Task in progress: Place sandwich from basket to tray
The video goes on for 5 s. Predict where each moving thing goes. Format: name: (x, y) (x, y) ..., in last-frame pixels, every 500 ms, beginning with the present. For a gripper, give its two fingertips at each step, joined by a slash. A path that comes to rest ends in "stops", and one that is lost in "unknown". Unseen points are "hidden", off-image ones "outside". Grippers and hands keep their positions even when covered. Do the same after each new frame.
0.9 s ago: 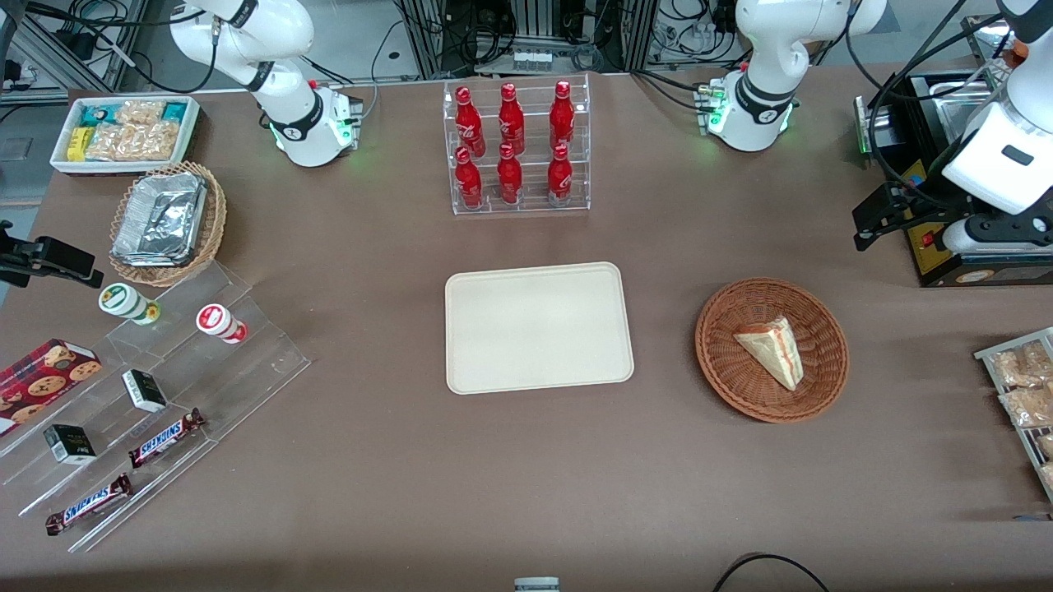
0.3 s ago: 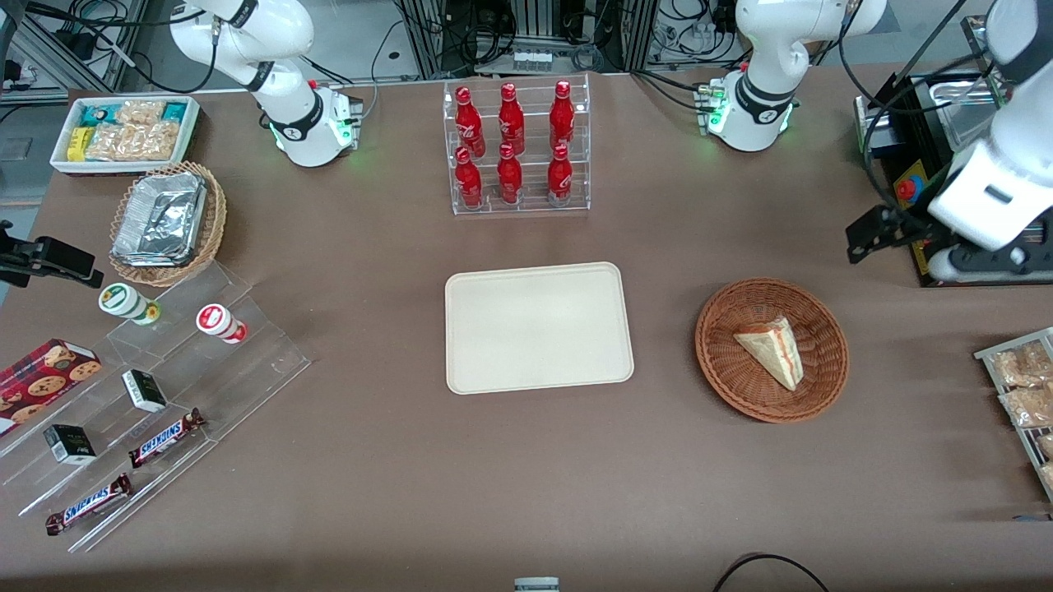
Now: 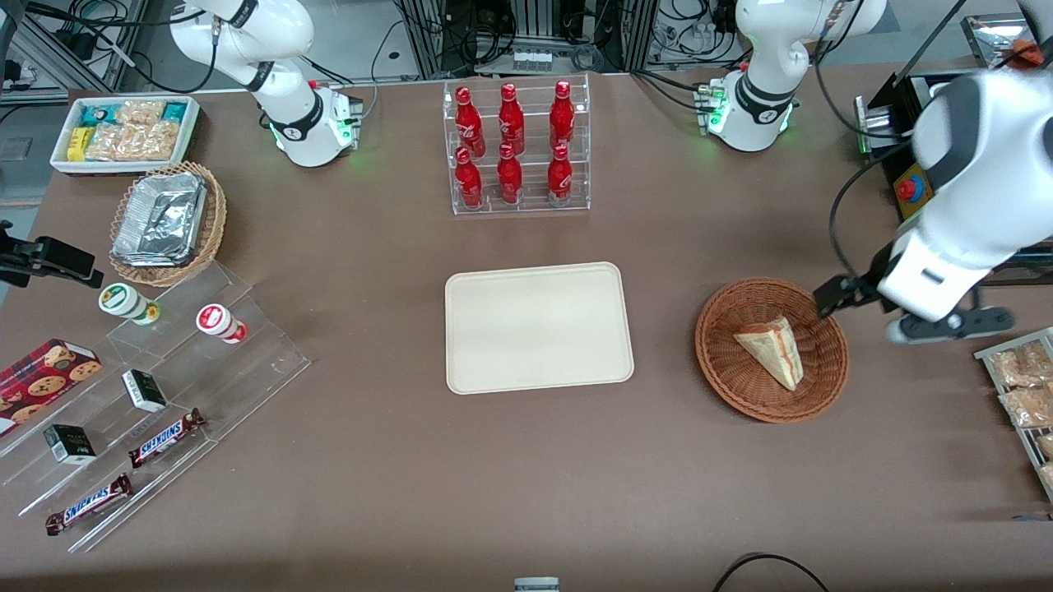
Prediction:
triangular sandwich: (773, 350) (773, 350) (773, 350) (773, 350) (771, 355) (720, 340) (624, 324) (575, 317) (548, 317) (534, 318) (533, 319)
gripper: (820, 313)/(879, 306) (785, 338)/(824, 315) (773, 341)/(806, 316) (766, 353)/(794, 326) (765, 354)/(776, 343) (730, 327)/(739, 323) (609, 297)/(618, 296) (565, 298)/(573, 297) (542, 299)/(550, 299) (534, 305)/(542, 304) (528, 307)/(542, 306)

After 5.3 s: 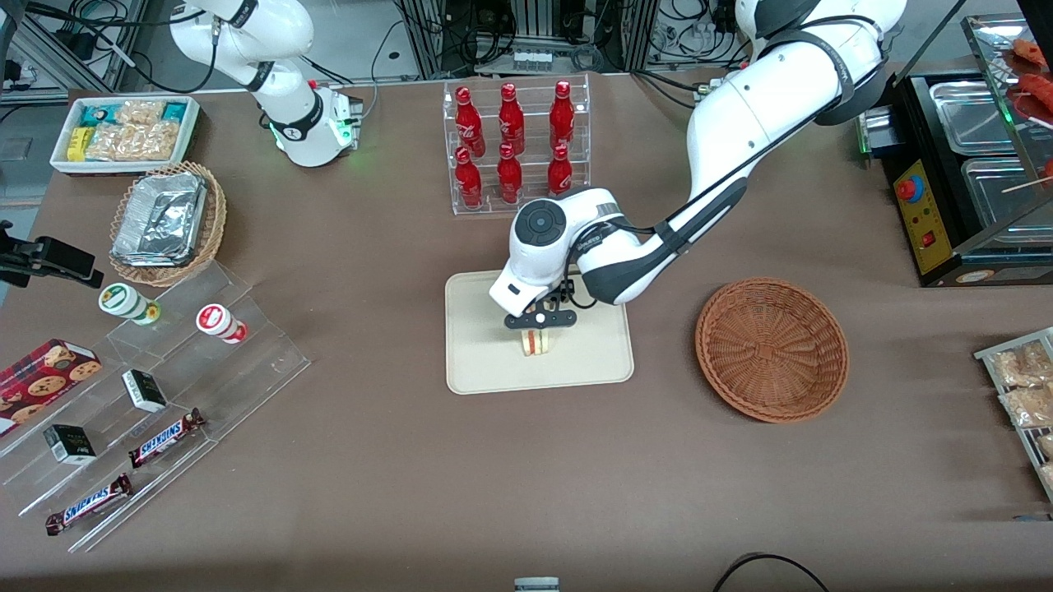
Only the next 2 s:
gripper: (520, 308)/(549, 306) (510, 303)/(556, 298) (576, 272)/(630, 255) (724, 241)/(790, 232) (886, 199)/(961, 197)

